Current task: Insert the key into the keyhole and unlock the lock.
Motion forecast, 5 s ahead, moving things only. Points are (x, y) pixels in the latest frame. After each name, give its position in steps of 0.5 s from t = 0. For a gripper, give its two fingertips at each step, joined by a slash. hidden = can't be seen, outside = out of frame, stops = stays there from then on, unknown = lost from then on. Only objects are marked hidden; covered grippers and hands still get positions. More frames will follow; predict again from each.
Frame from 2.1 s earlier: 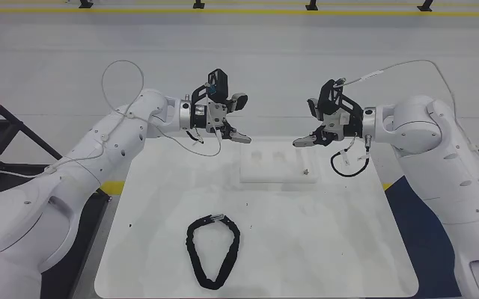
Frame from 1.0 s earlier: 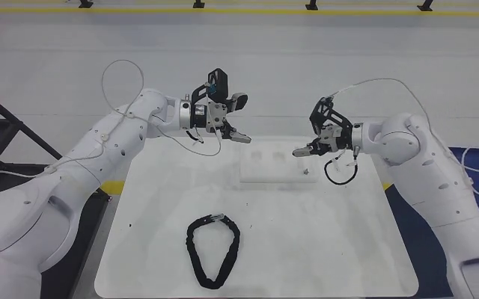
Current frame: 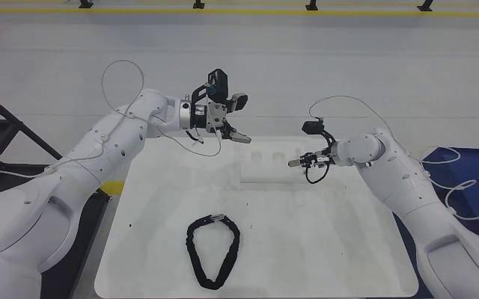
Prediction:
small metal key: (305, 172) (305, 172) (305, 172) (305, 172) (305, 172) (303, 169) (300, 162) (300, 160) (308, 155) (313, 152) (315, 152)
robot's right gripper: (288, 164)/(315, 160) (289, 166)/(319, 162) (289, 173)/(322, 169) (300, 171)/(313, 170) (302, 172)/(307, 171) (303, 171)/(304, 171) (303, 165)/(304, 165) (299, 161)/(300, 161) (308, 155)/(308, 155) (320, 153)/(320, 153) (320, 153)/(320, 153)

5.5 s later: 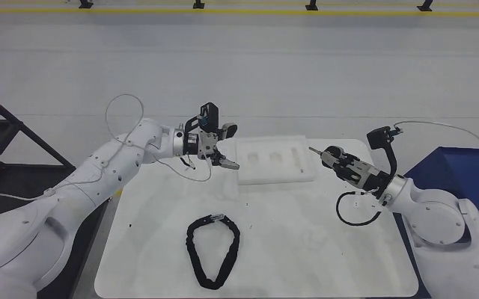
small metal key: (317, 152) (317, 152) (317, 152) (317, 152) (317, 152) (317, 152) (317, 152) (317, 152) (315, 155) (311, 163) (308, 172)
black chain lock: (213, 250) (213, 250) (213, 250) (213, 250) (213, 250) (213, 250) (213, 250) (213, 250) (217, 242) (228, 224) (242, 207)
robot's left gripper: (236, 127)/(238, 168) (232, 163)/(227, 205) (228, 178)/(221, 218) (228, 178)/(221, 218) (223, 178)/(220, 219) (212, 194)/(212, 237) (214, 195)/(213, 237) (218, 211)/(218, 225) (221, 212)/(221, 214) (232, 194)/(232, 196) (253, 181)/(253, 183)
robot's right gripper: (320, 153)/(320, 153) (320, 153)/(320, 153) (320, 153)/(320, 153) (320, 153)/(320, 153) (320, 153)/(320, 153) (320, 153)/(320, 153) (320, 153)/(320, 153) (320, 153)/(320, 153) (320, 153)/(320, 153) (317, 158)/(318, 158) (309, 177)/(310, 176)

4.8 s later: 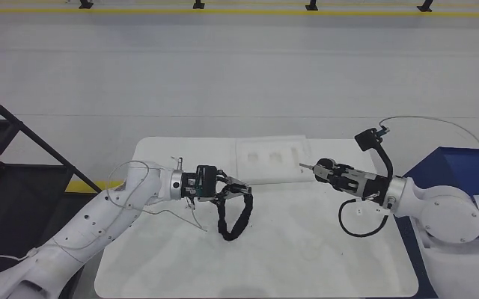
small metal key: (309, 167) (306, 179) (306, 179) (303, 189) (302, 190) stops
black chain lock: (234, 212) (254, 199) (255, 194) (264, 198) (271, 201) (275, 201) stops
robot's left gripper: (246, 186)/(245, 188) (264, 182)/(264, 185) (266, 181)/(266, 183) (272, 182)/(271, 185) (282, 180)/(282, 182) (285, 179)/(285, 181) (287, 180)/(287, 182) (288, 181)/(287, 183) (288, 182)/(288, 184) (291, 183)/(290, 185) (292, 184)/(291, 186)
robot's right gripper: (312, 168)/(312, 167) (309, 179)/(309, 179) (309, 179)/(309, 179) (305, 192)/(305, 192) (305, 189)/(306, 188) (303, 187)/(304, 187) (301, 188)/(302, 188) (300, 189)/(301, 188) (301, 188)/(302, 187) (300, 188)/(301, 187) (297, 189)/(298, 188)

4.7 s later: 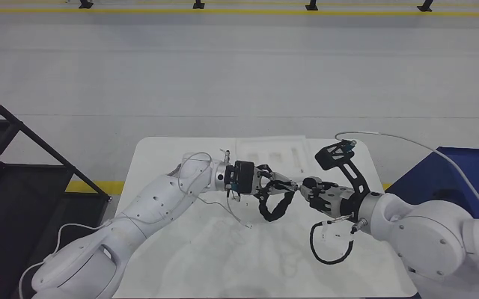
small metal key: (300, 189) (299, 189) (302, 184) (295, 176) (291, 172) (293, 175) (294, 178) (294, 181) (292, 184) stops
black chain lock: (277, 200) (277, 203) (276, 203) (268, 199) (263, 196) (265, 196) (267, 196) (265, 200) (264, 203) stops
robot's left gripper: (291, 183)/(291, 186) (292, 185)/(291, 187) (290, 182)/(289, 184) (280, 173)/(280, 175) (274, 171)/(274, 173) (278, 173)/(278, 175) (280, 175)/(280, 177) (279, 179)/(279, 181) (278, 181)/(278, 183) stops
robot's right gripper: (299, 187)/(300, 187) (296, 188)/(297, 188) (281, 192)/(307, 176) (285, 224)/(308, 173) (287, 224)/(309, 172) (283, 221)/(300, 165) (278, 220)/(295, 166) (290, 219)/(297, 160) (294, 197)/(296, 170) (292, 187)/(293, 180) (287, 186)/(288, 185)

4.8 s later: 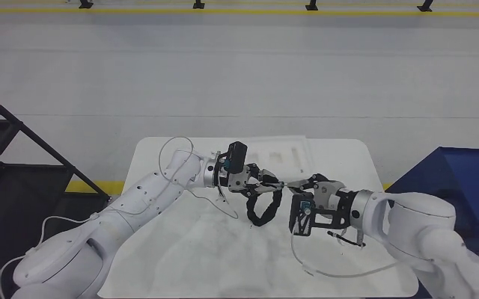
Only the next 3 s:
small metal key: (292, 185) (291, 188) (289, 191) (278, 197) (274, 204) (273, 211) (271, 218)
black chain lock: (264, 203) (270, 209) (274, 213) (266, 214) stops
robot's left gripper: (278, 182)/(278, 185) (279, 185)/(278, 187) (273, 184)/(273, 186) (262, 189)/(261, 191) (262, 199)/(261, 205) (258, 159)/(253, 201) (237, 106)/(234, 154)
robot's right gripper: (289, 185)/(289, 184) (287, 186)/(287, 185) (285, 198)/(293, 174) (286, 217)/(304, 164) (286, 217)/(303, 166) (284, 210)/(296, 162) (287, 164)/(295, 118)

